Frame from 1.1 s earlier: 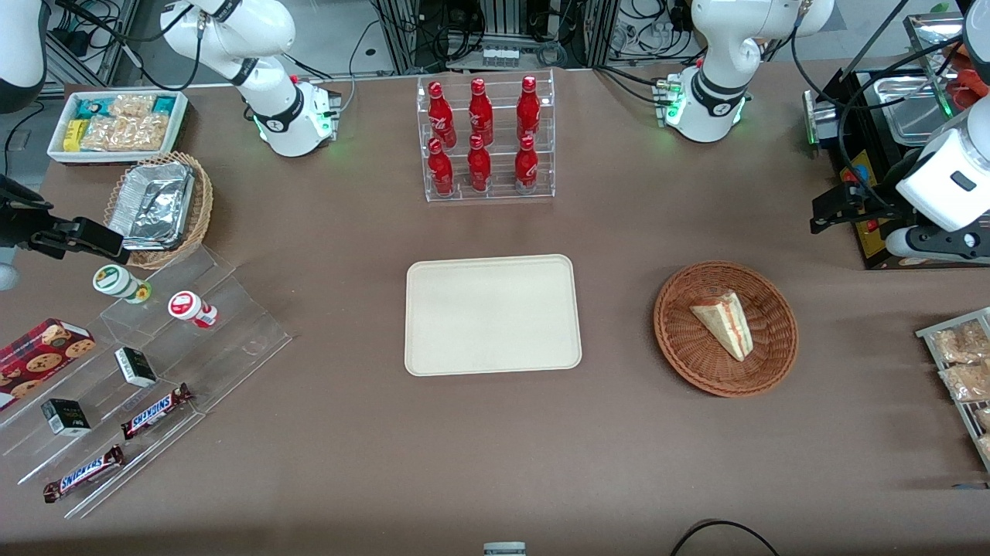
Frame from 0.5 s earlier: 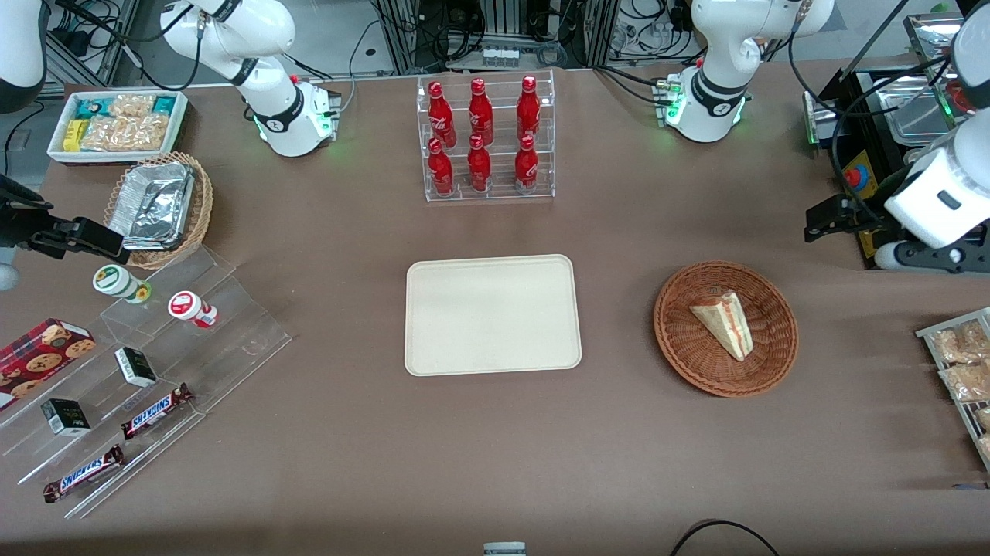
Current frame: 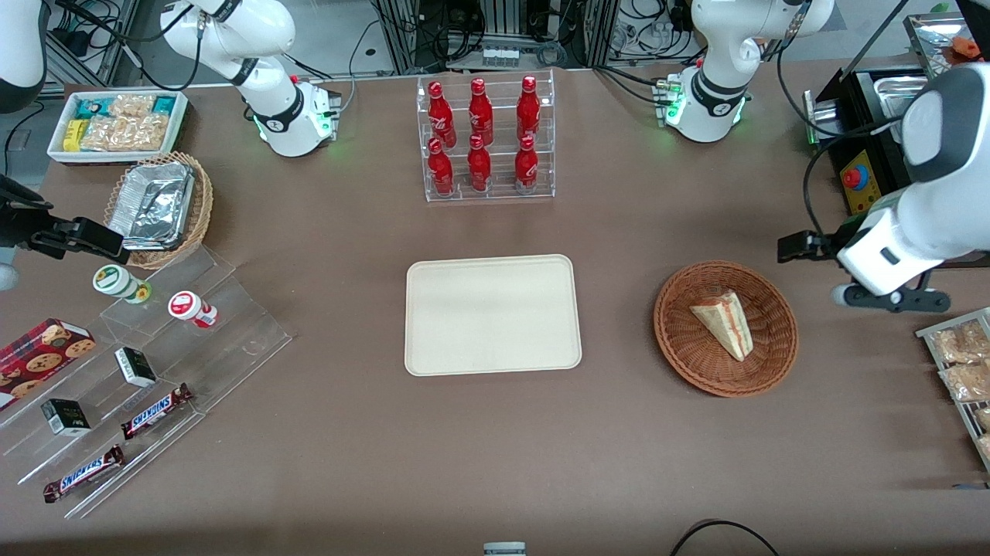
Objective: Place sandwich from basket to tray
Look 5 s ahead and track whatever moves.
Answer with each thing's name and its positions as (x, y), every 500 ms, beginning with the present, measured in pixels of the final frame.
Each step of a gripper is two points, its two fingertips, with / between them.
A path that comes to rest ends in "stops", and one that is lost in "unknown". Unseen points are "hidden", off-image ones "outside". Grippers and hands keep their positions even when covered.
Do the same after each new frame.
triangular sandwich: (725, 324) (725, 324) (725, 324) (725, 324) (725, 324) (725, 324) (724, 324) (711, 322) (699, 319) (641, 316) (563, 314)
gripper: (782, 257)/(838, 261) (767, 280)/(820, 283) (754, 289)/(803, 287) (742, 307)/(782, 289) (723, 316)/(757, 291) (720, 315)/(754, 290) (711, 323)/(743, 299) (718, 317)/(731, 307) (713, 305)/(720, 302) (641, 301)/(650, 299) (546, 292)/(554, 291)

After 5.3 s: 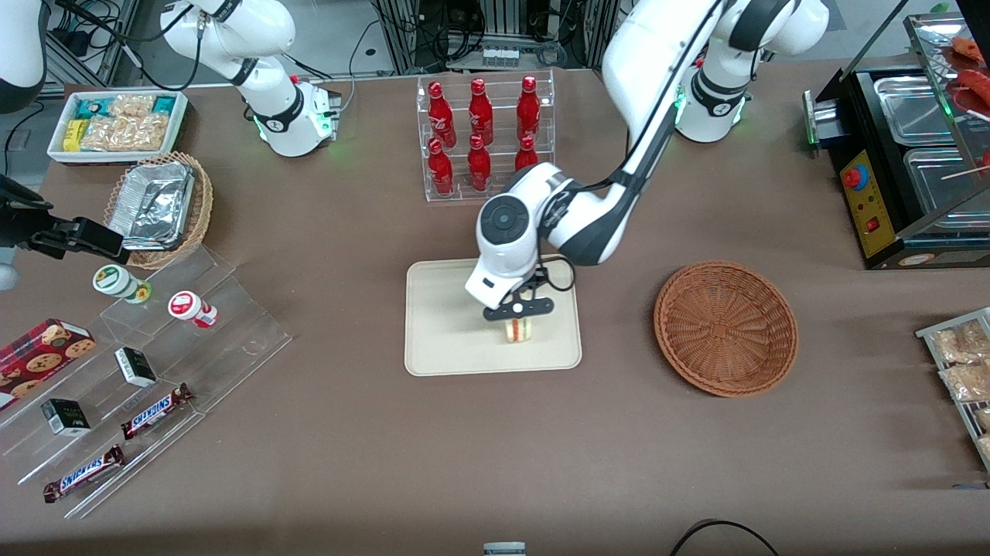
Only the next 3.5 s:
triangular sandwich: (517, 312) (495, 315) stops
gripper: (513, 293)/(521, 292) (491, 299)/(499, 298) (490, 302)/(497, 300) (472, 307)/(505, 298) (463, 300)/(507, 290) (512, 304)/(560, 297) (622, 305)/(674, 308) (721, 275)/(775, 284)

